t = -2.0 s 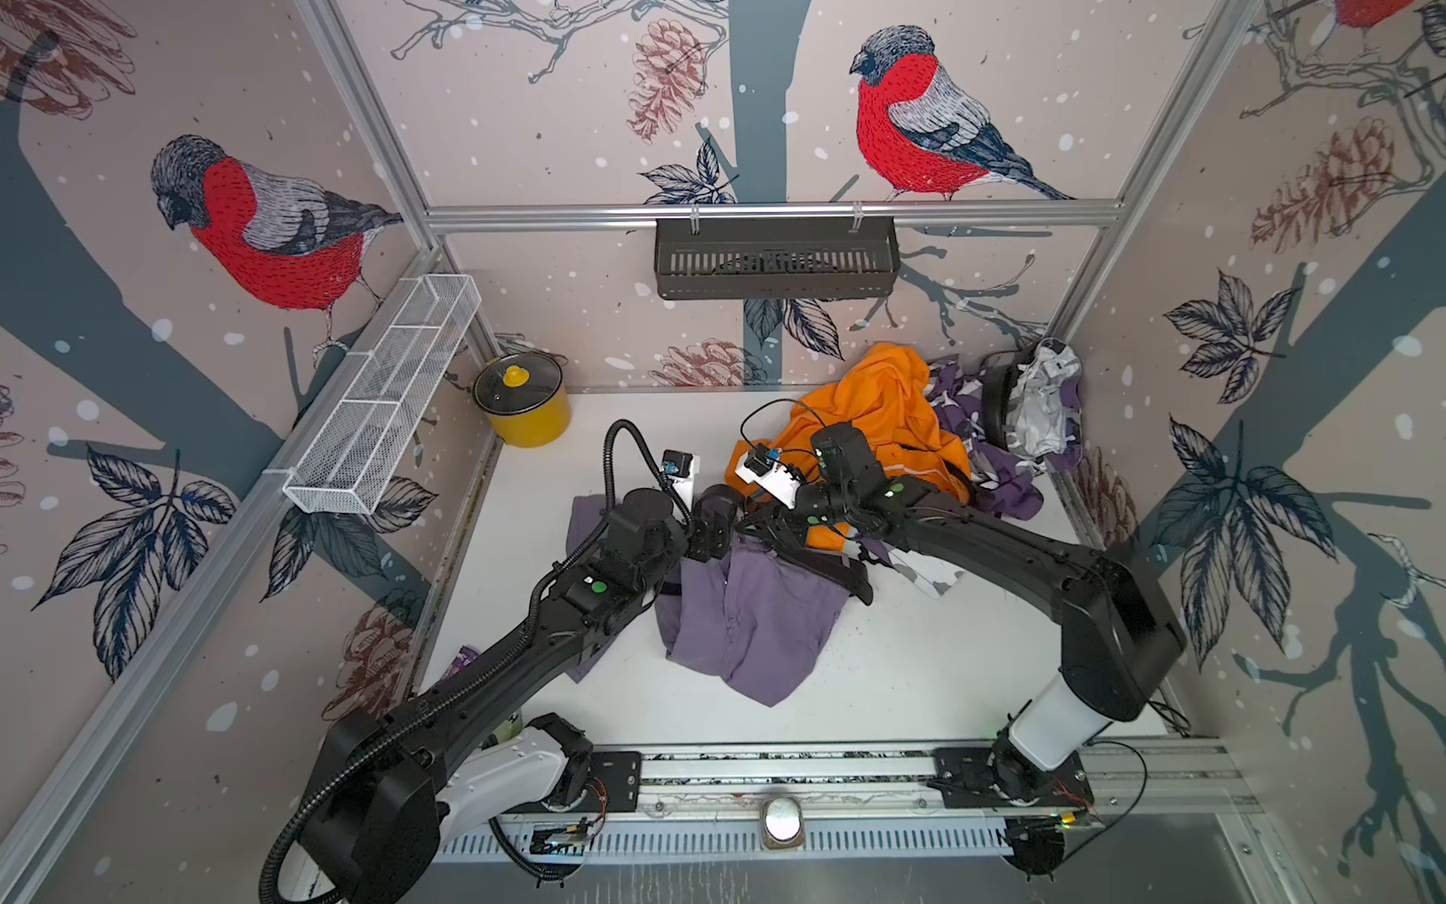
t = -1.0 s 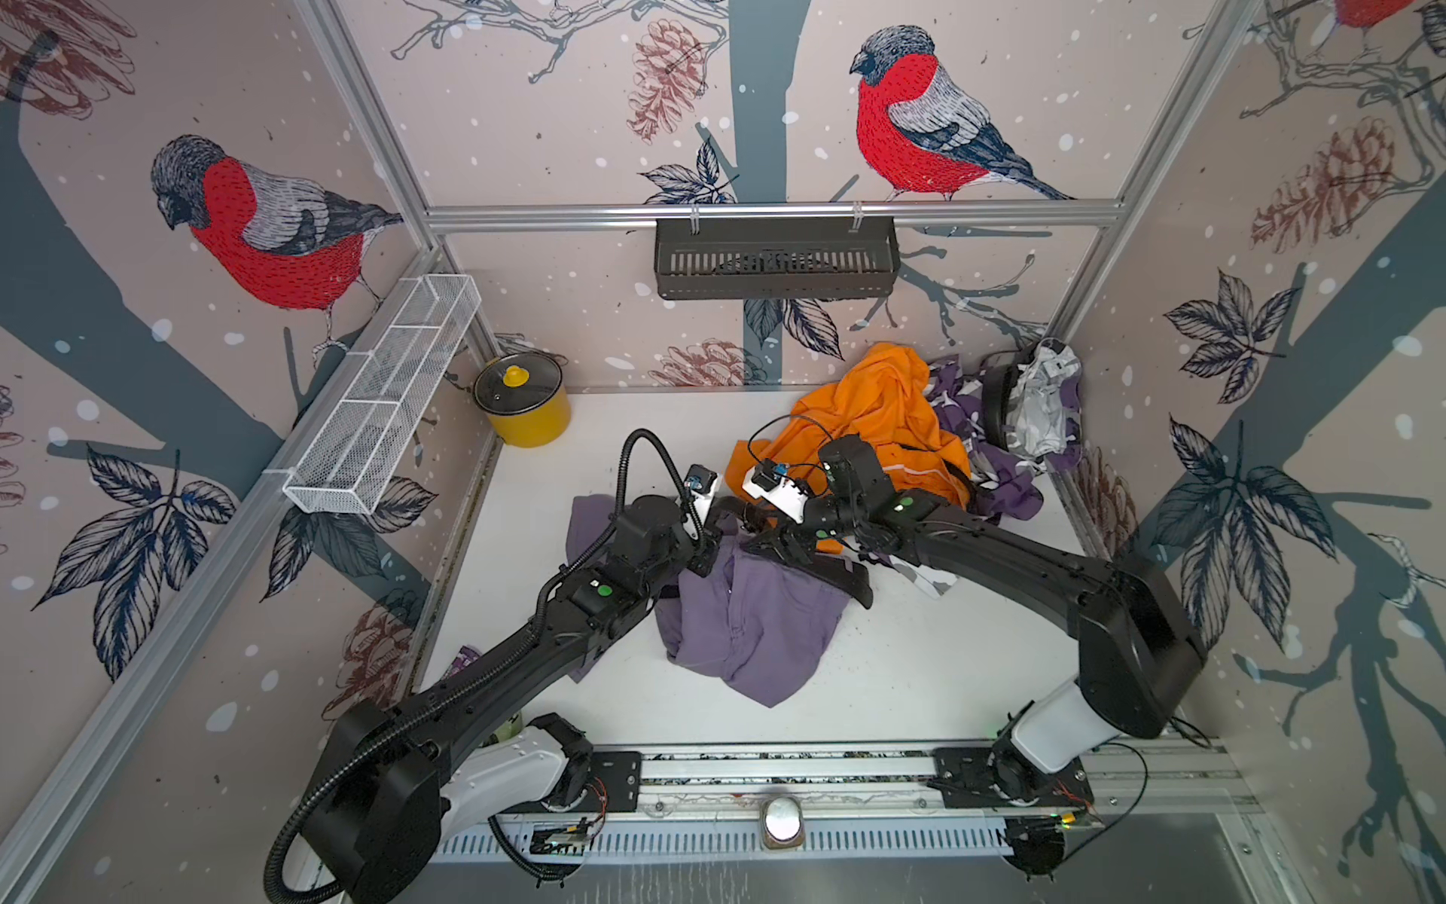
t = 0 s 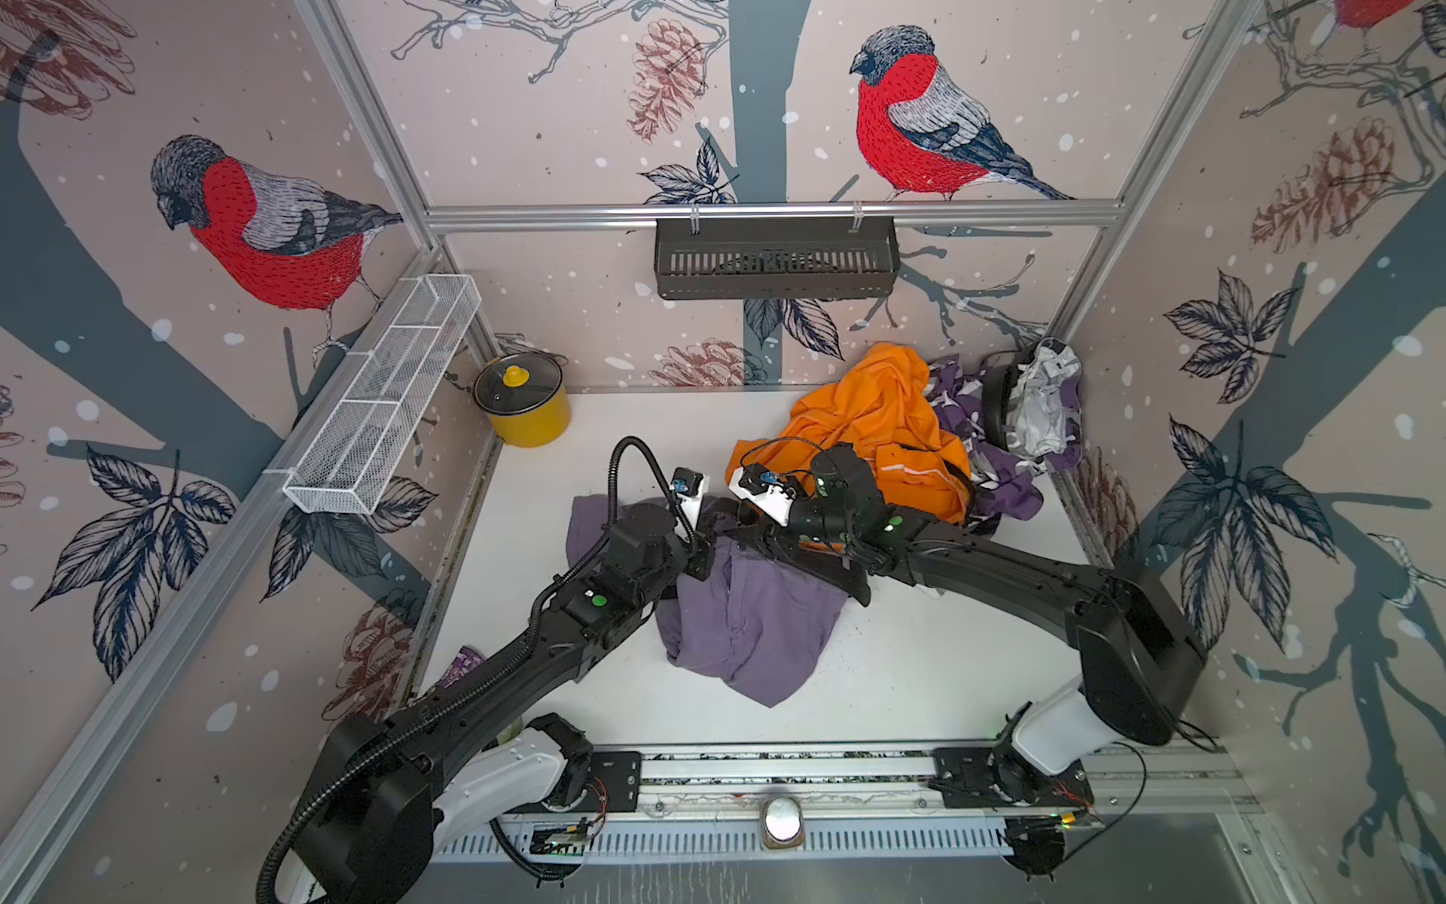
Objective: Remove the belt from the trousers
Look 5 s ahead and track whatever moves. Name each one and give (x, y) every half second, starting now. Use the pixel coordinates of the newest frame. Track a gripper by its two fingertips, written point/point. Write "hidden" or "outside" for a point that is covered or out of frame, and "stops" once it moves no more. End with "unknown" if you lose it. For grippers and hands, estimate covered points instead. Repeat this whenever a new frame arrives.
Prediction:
black belt: (773, 549) (773, 549) (760, 543) (747, 536) (747, 533) (749, 527) (756, 523) (747, 514) (709, 504) (703, 497) (737, 486)
left gripper: (712, 524)/(721, 536) (712, 524)/(721, 536) (692, 530)/(698, 542) (671, 535)/(676, 548) (683, 525)/(686, 539) (709, 503)/(712, 519) (726, 485)/(730, 500) (692, 478)/(697, 492) (623, 486)/(628, 502) (628, 482)/(633, 506) (702, 444)/(695, 487)
right gripper: (739, 529)/(746, 542) (743, 524)/(750, 538) (756, 523)/(761, 539) (769, 522)/(771, 540) (772, 519)/(776, 536) (768, 510)/(774, 524) (771, 504)/(778, 518) (780, 500)/(787, 514) (790, 496)/(797, 509) (804, 485)/(812, 498) (808, 454)/(819, 465)

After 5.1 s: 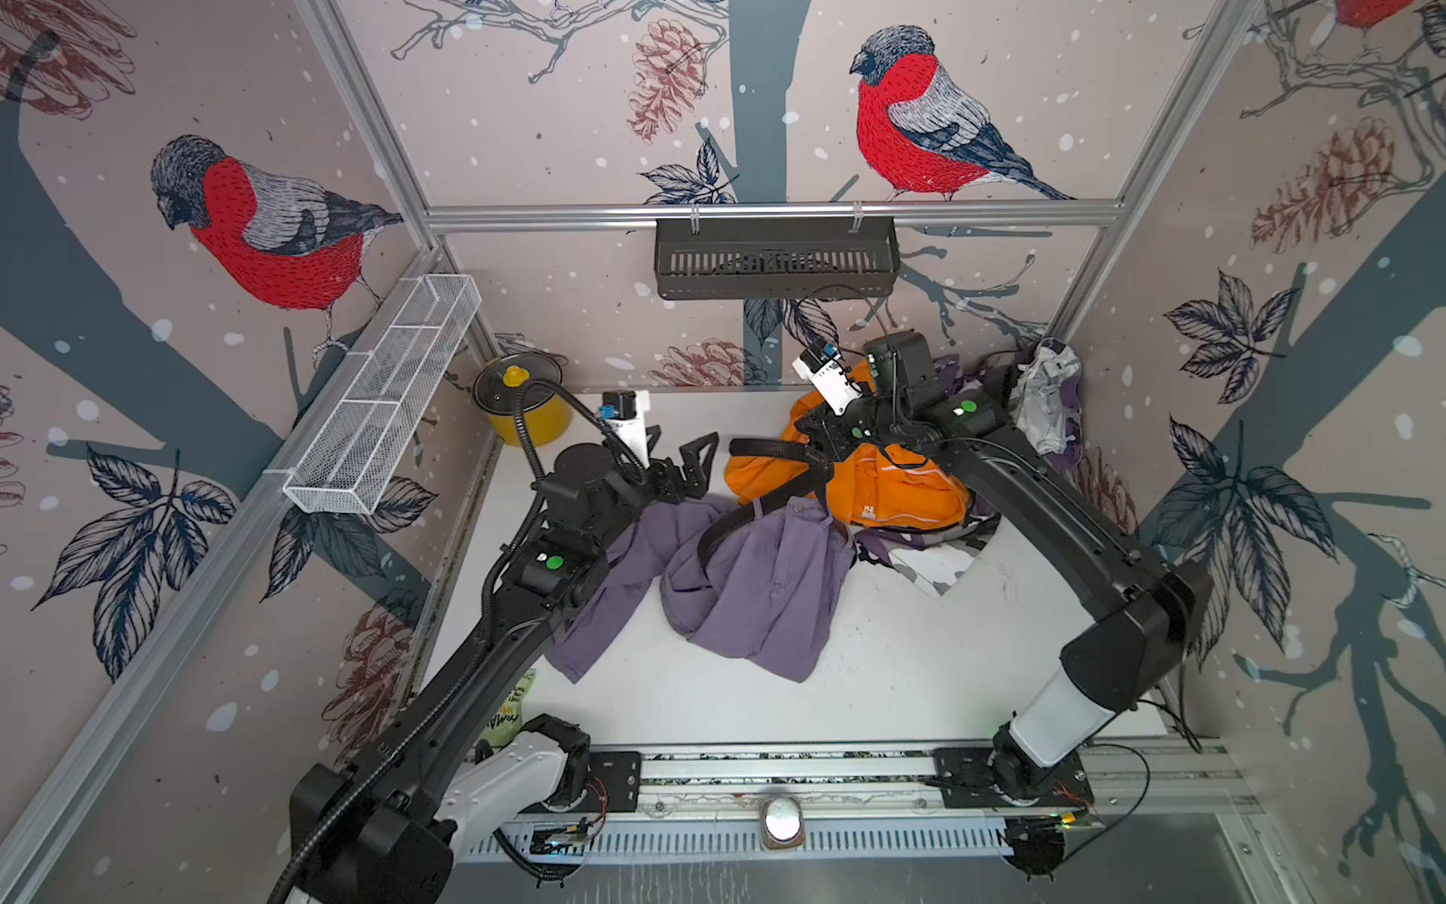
black belt: (743, 484) (758, 481) (772, 479) (783, 477) (774, 480) (763, 486) (757, 499) (752, 516) (747, 532) (743, 528) (743, 494)
left gripper: (716, 436)/(707, 484) (751, 447)/(748, 483) (786, 459)/(788, 482) (802, 471)/(808, 485) (759, 480)/(763, 494) (742, 482)/(747, 498) (729, 497)/(734, 513) (717, 515)/(721, 529) (705, 532)/(708, 546) (696, 522)/(699, 536) (690, 471)/(694, 485)
right gripper: (809, 447)/(820, 459) (806, 444)/(817, 456) (802, 441)/(814, 454) (803, 433)/(819, 453) (815, 453)/(841, 486) (817, 496)/(835, 523) (809, 493)/(825, 518) (800, 520)/(813, 541) (790, 548)/(802, 565) (793, 548)/(804, 562) (814, 507)/(826, 521)

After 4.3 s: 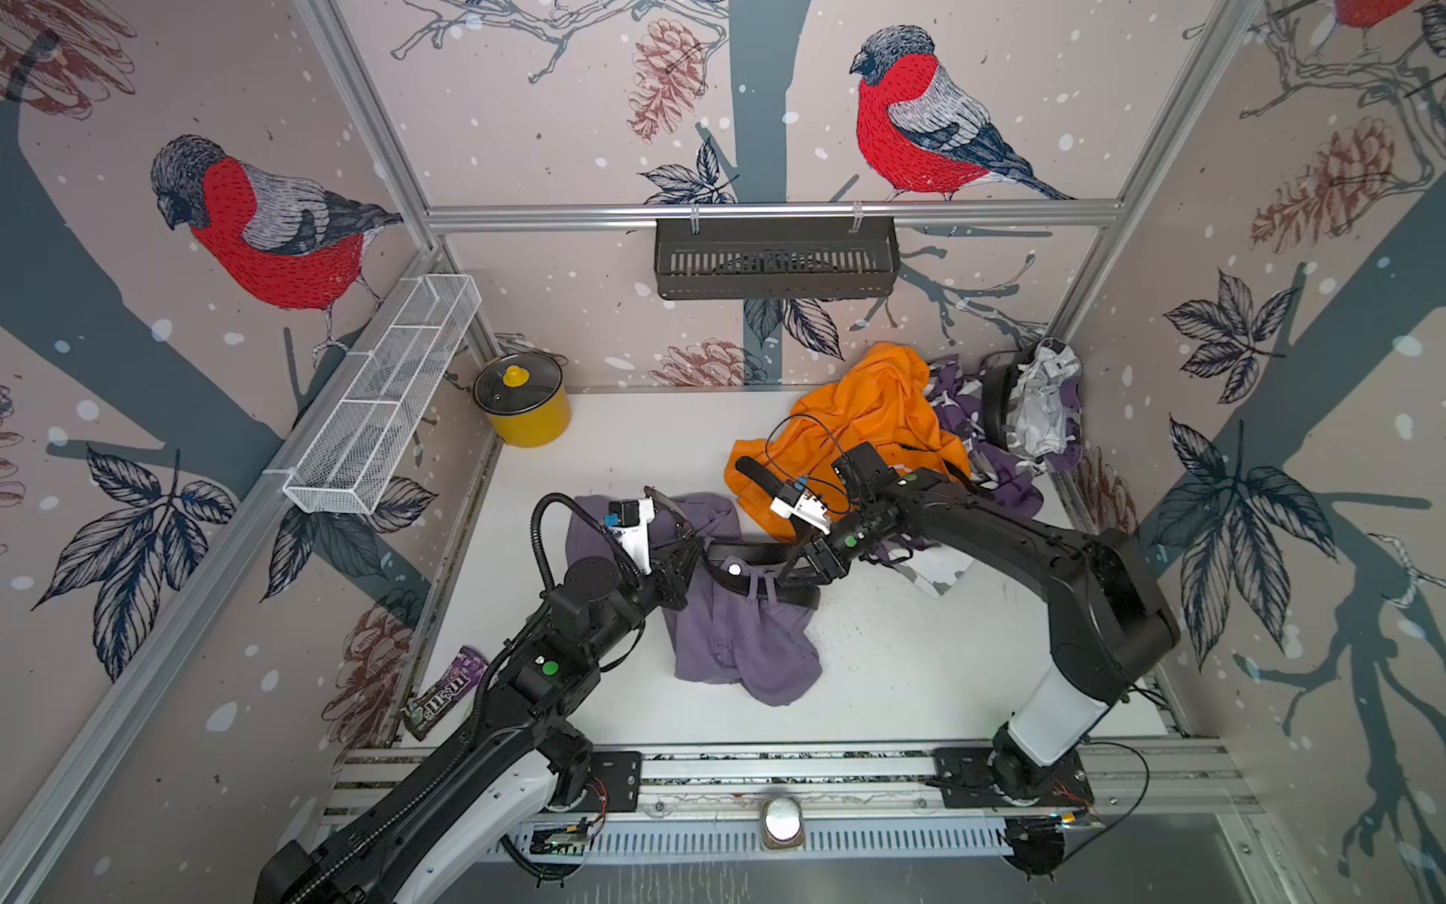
black belt: (743, 542) (743, 508) (743, 473) (745, 398) (732, 434) (707, 486) (708, 494) (712, 511) (711, 518) stops
purple trousers: (714, 599) (712, 578) (710, 557) (724, 517) (719, 537) (711, 568) (725, 567) (732, 562) stops
left gripper: (698, 542)/(700, 556) (692, 492)/(696, 505) (687, 441)/(691, 454) (667, 357)/(671, 372) (617, 379)/(624, 396) (567, 439)/(576, 455) (556, 447)/(571, 468) (561, 451)/(584, 481) (610, 464)/(632, 495) (688, 484)/(702, 509) (766, 504)/(772, 524)
right gripper: (784, 565)/(795, 579) (806, 524)/(817, 537) (827, 482)/(839, 496) (883, 419)/(893, 433) (880, 476)/(889, 490) (869, 531)/(878, 547) (895, 514)/(903, 530) (903, 504)/(908, 521) stops

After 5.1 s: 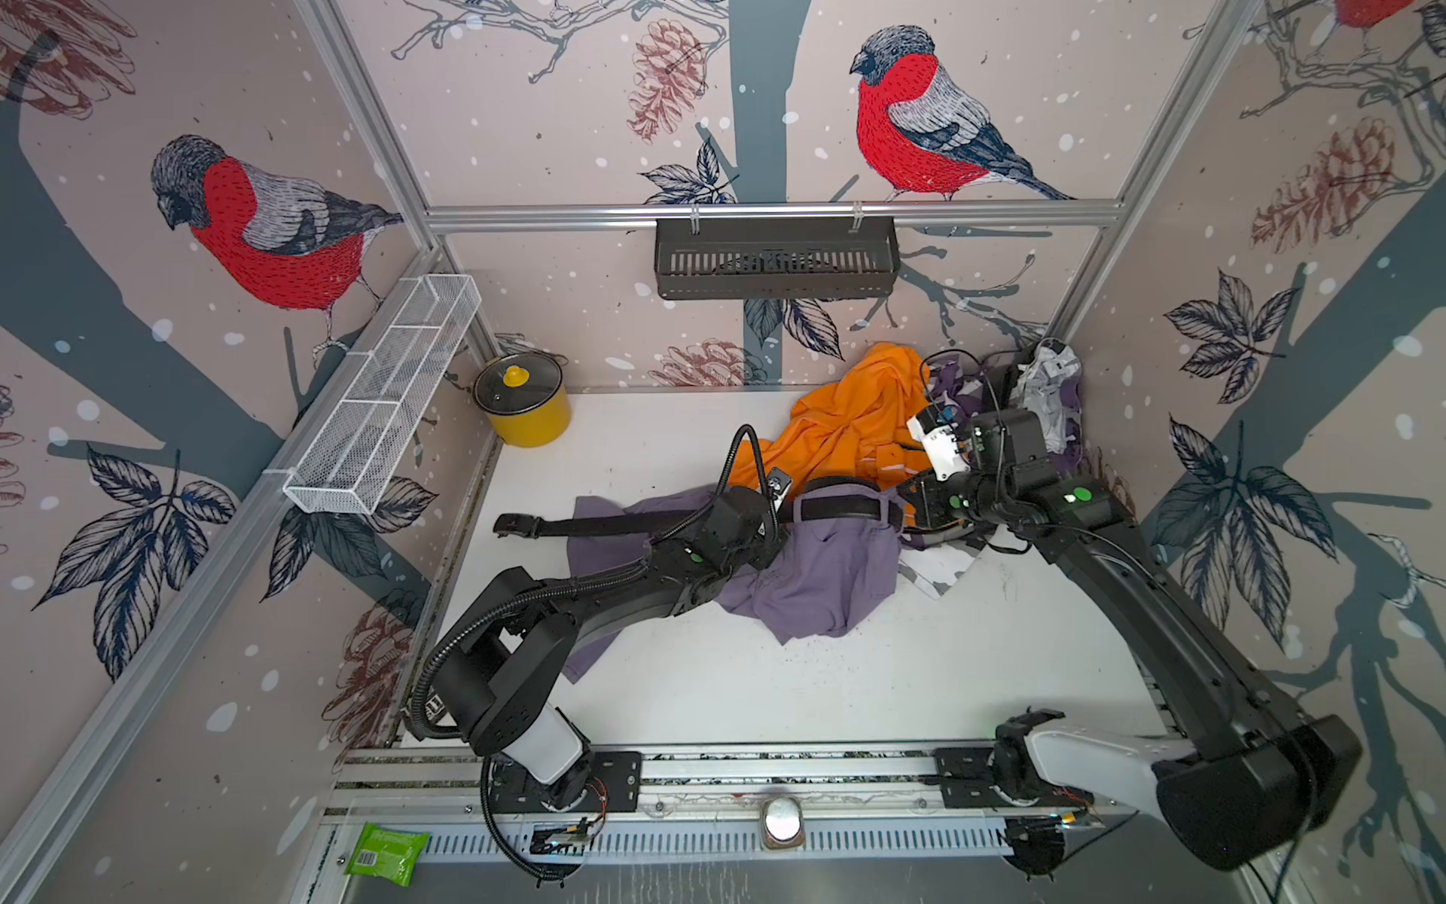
black belt: (700, 518) (719, 480) (737, 443) (725, 432) (707, 436) (703, 445) (700, 452) (695, 452) (690, 452) (673, 454) (653, 456)
purple trousers: (737, 563) (748, 544) (759, 524) (761, 524) (770, 524) (779, 528) stops
left gripper: (782, 508)/(786, 527) (748, 475)/(755, 490) (714, 441)/(723, 454) (628, 416)/(639, 429) (587, 427)/(599, 441) (561, 443)/(574, 456) (565, 459)/(578, 471) (689, 469)/(698, 485) (813, 479)/(819, 499) (810, 462)/(817, 480) (776, 438)/(785, 452)
right gripper: (906, 495)/(911, 513) (930, 475)/(935, 492) (953, 454)/(960, 470) (974, 447)/(981, 463) (987, 447)/(992, 463) (1006, 453)/(1011, 468) (1018, 456)/(1023, 472) (1004, 453)/(1009, 469) stops

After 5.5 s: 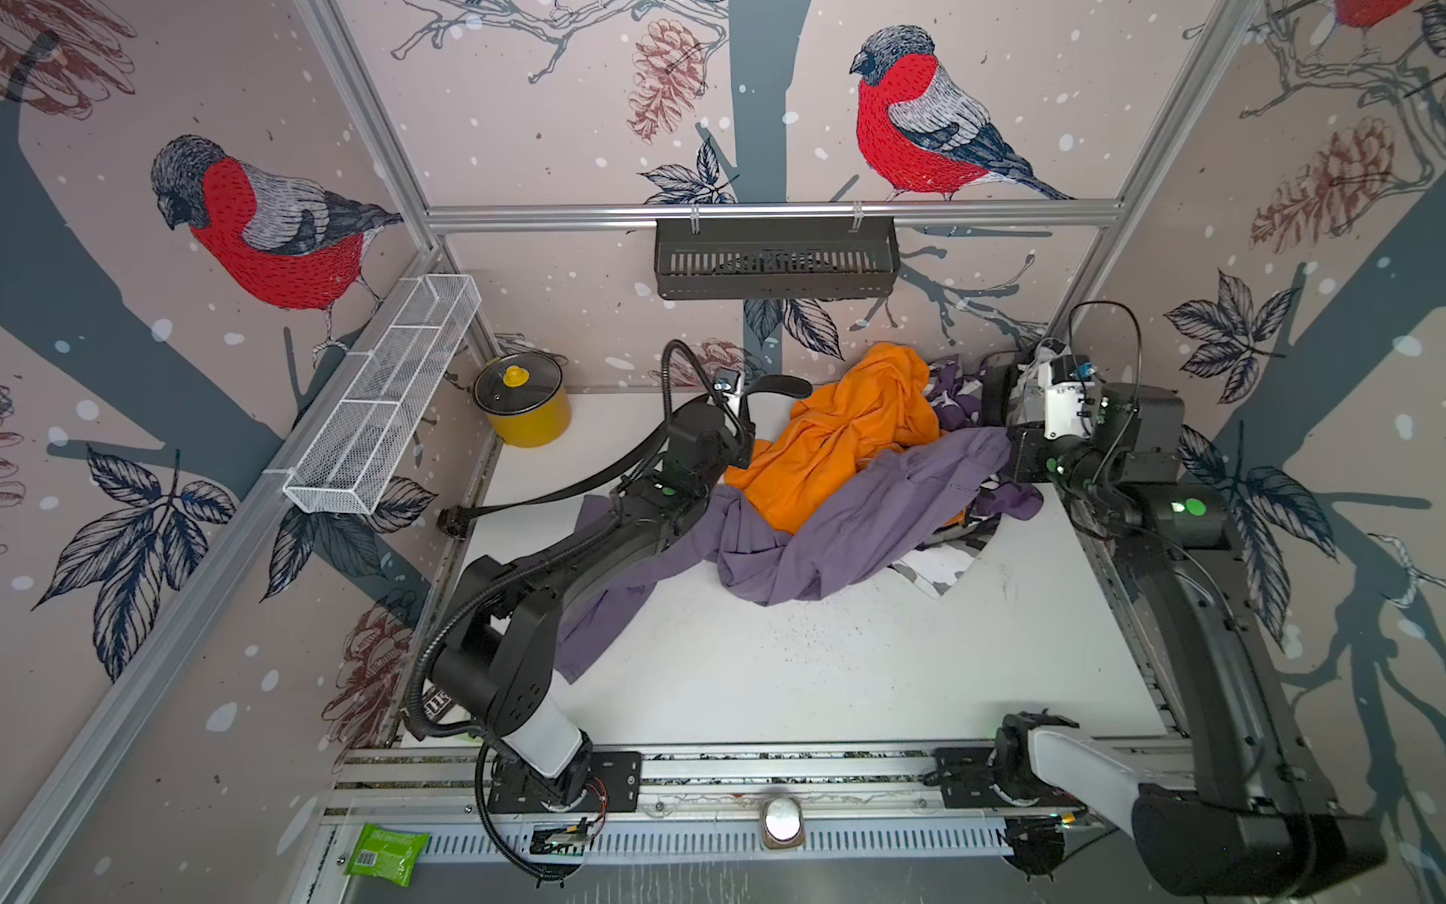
black belt: (633, 459) (610, 459) (605, 463) (612, 465) (615, 466) (613, 470) (611, 474) (606, 473) stops
purple trousers: (786, 531) (775, 535) (756, 541) (741, 545) (737, 542) (732, 541) (725, 542) (710, 546) (707, 547) (702, 547) (678, 541)
left gripper: (741, 414)/(752, 425) (624, 417)/(636, 429) (587, 434)/(599, 448) (592, 446)/(603, 463) (591, 451)/(604, 469) (592, 447)/(607, 466) (599, 434)/(617, 456) (590, 415)/(610, 438) (728, 442)/(734, 470) (827, 547)/(815, 575) (782, 510)/(772, 525)
right gripper: (1008, 443)/(1012, 459) (979, 445)/(984, 461) (913, 439)/(920, 455) (844, 434)/(853, 450) (806, 438)/(815, 453) (768, 446)/(783, 465) (727, 459)/(750, 482) (666, 445)/(689, 470) (805, 452)/(827, 476) (897, 458)/(920, 486) (910, 455)/(933, 485)

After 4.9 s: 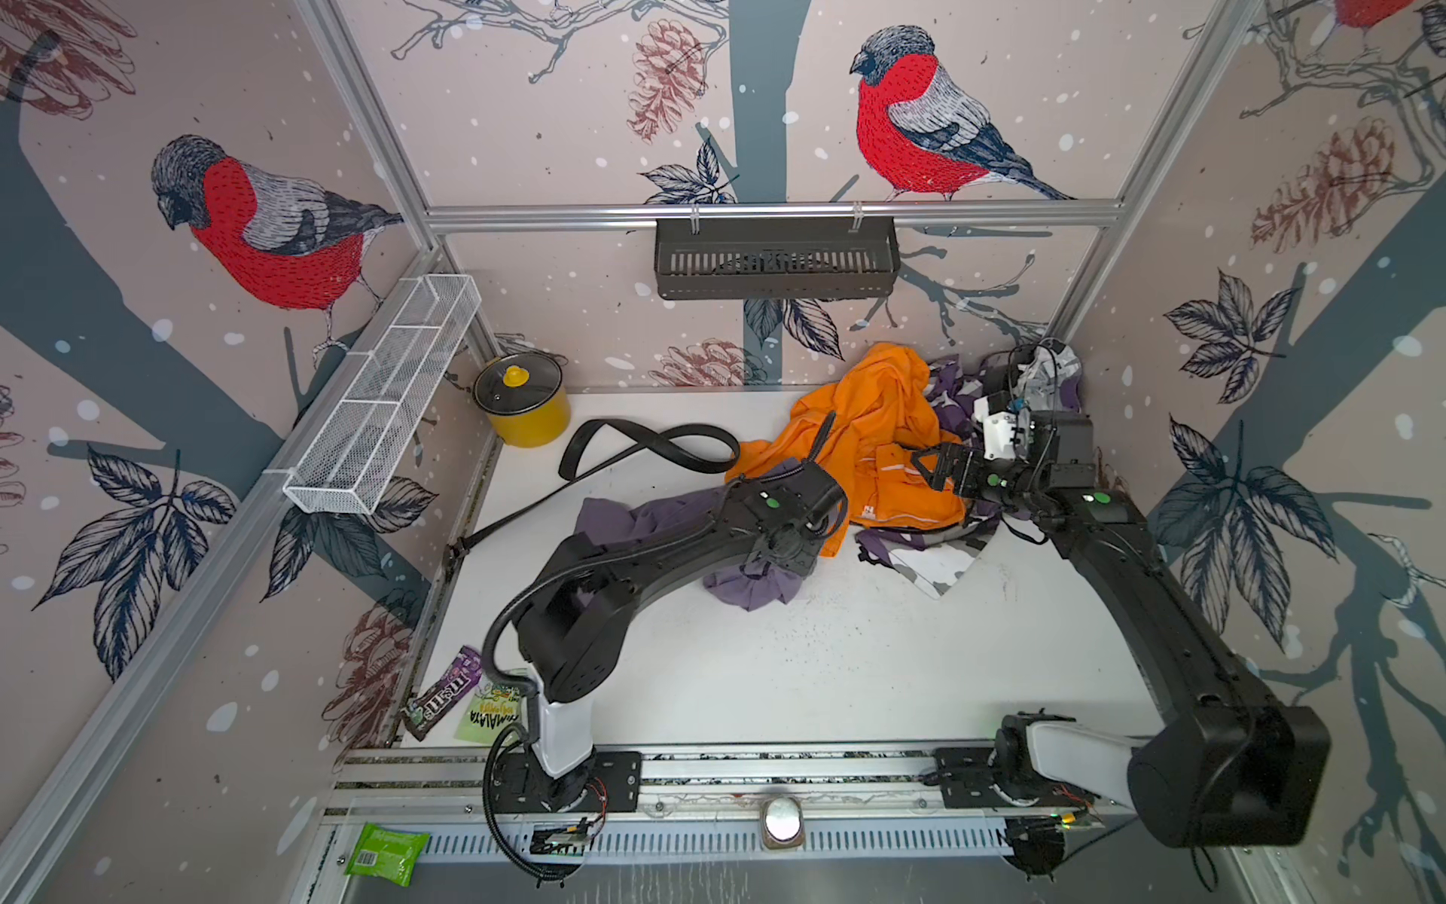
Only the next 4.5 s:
black belt: (599, 468) (599, 468) (599, 468) (599, 468) (599, 468) (592, 472) (578, 482) (572, 489) stops
purple trousers: (689, 549) (635, 511) (617, 502) (628, 496) (628, 489) (617, 477) stops
orange trousers: (854, 452) (854, 452) (854, 452) (854, 452) (854, 452) (851, 453) (846, 454) (837, 457) (812, 479) (782, 524)
left gripper: (813, 549)/(798, 565) (657, 355)/(669, 366) (635, 375)/(646, 384) (656, 370)/(667, 377) (715, 401)/(718, 414) (739, 443)/(728, 465) (710, 459)/(695, 479) (708, 449)/(693, 467) (699, 422)/(685, 441) (673, 409)/(657, 429)
right gripper: (911, 457)/(933, 486) (906, 447)/(931, 481) (895, 445)/(917, 479) (885, 453)/(912, 485) (874, 450)/(897, 479) (862, 436)/(882, 464) (841, 435)/(858, 457) (811, 430)/(823, 447) (783, 439)/(801, 458) (759, 475)/(791, 502)

